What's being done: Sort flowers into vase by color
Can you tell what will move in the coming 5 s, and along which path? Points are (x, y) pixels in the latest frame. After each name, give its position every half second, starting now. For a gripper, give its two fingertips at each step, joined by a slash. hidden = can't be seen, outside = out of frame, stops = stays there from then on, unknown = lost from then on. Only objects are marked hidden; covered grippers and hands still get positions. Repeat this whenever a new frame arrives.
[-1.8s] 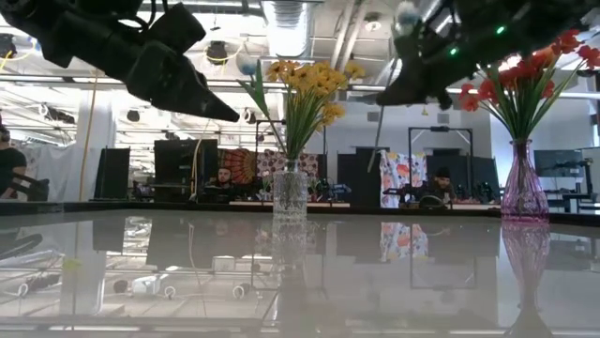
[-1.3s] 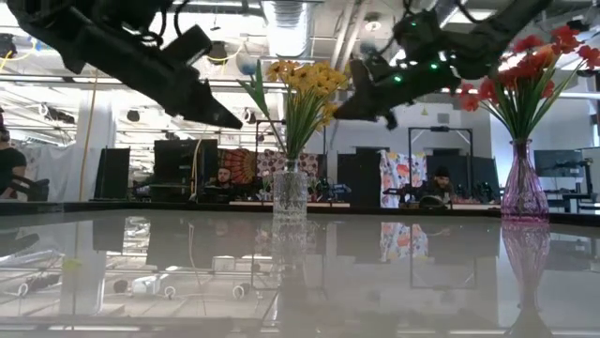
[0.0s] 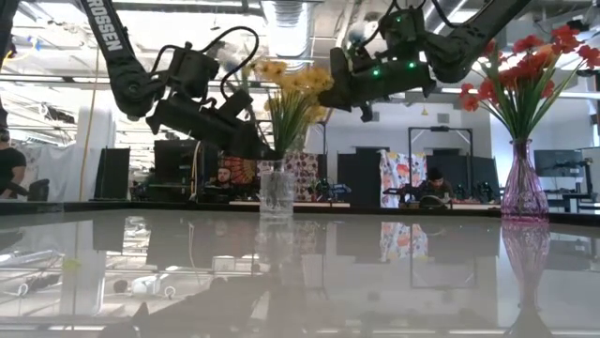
clear glass vase: (277, 191) (279, 191) (275, 190) (276, 190) (270, 190) (263, 190) stops
yellow flower bunch: (292, 108) (292, 106) (292, 100) (288, 100) (279, 100) (271, 100) stops
white and blue tulip: (332, 87) (332, 87) (336, 80) (331, 69) (326, 72) (322, 75) (318, 76) (316, 74) (314, 72) (313, 65) (321, 57)
white and blue tulip: (252, 109) (253, 105) (250, 101) (254, 102) (248, 102) (243, 102) stops
robot's left gripper: (273, 158)/(278, 159) (276, 156)/(278, 159) (261, 143)/(259, 145) (264, 164)/(264, 165) (271, 155)/(273, 156) (270, 154)/(273, 155) (271, 164)/(274, 165) stops
robot's right gripper: (313, 100)/(314, 101) (314, 104)/(314, 104) (321, 99)/(321, 99) (313, 88)/(314, 89) (314, 83)/(314, 83) (308, 92)/(309, 93) (302, 96)/(302, 97) (297, 86)/(297, 86) (296, 86)/(297, 86) (295, 91)/(296, 92) (310, 78)/(310, 78)

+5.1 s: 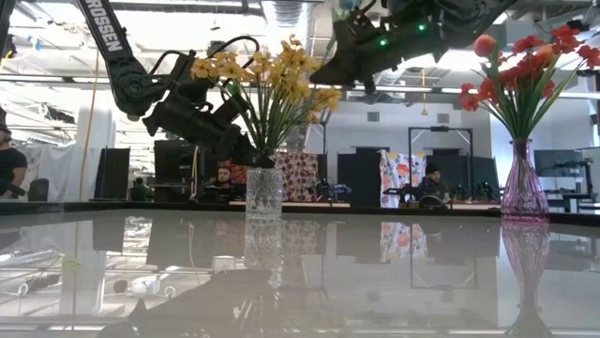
yellow flower bunch: (267, 97) (266, 96) (265, 95) (263, 95) (260, 96) (256, 97) (251, 98) (253, 95) stops
white and blue tulip: (323, 55) (309, 60) (301, 60) (292, 59) (284, 68) (277, 83) (272, 98) (274, 88) stops
robot's left gripper: (270, 167)/(272, 168) (270, 167)/(272, 168) (270, 167)/(272, 169) (269, 170)/(271, 171) (268, 170)/(270, 172) (268, 170)/(270, 172) (268, 171)/(270, 173) (264, 163)/(265, 165) (256, 136)/(256, 138) (232, 133)/(229, 134) (195, 119)/(196, 120)
robot's right gripper: (312, 79)/(312, 79) (294, 87)/(294, 88) (294, 83)/(294, 83) (287, 96)/(288, 96) (257, 96)/(258, 96) (268, 119)/(269, 119) (268, 137)/(269, 137) (282, 120)/(294, 124) (302, 85)/(315, 94) (313, 80)/(324, 90) (324, 92)/(333, 102)

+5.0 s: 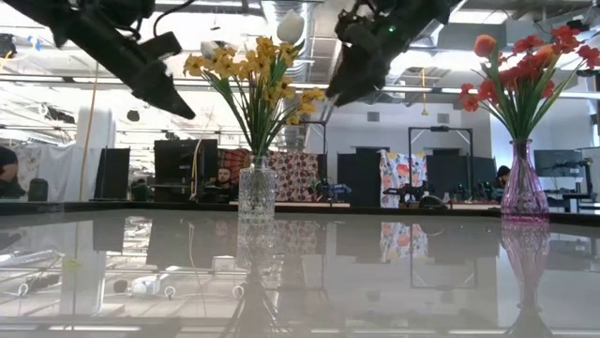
robot's left gripper: (193, 118)/(194, 118) (181, 116)/(180, 109) (154, 80)/(142, 62) (151, 76)/(125, 58) (173, 91)/(158, 81) (176, 122)/(164, 114) (165, 137)/(153, 127) (155, 106)/(140, 92) (155, 107)/(144, 89) stops
robot's right gripper: (326, 94)/(336, 104) (351, 87)/(355, 103) (400, 23)/(394, 57) (416, 55)/(409, 73) (403, 81)/(403, 81) (449, 122)/(449, 122) (476, 132)/(475, 133) (480, 100)/(480, 101) stops

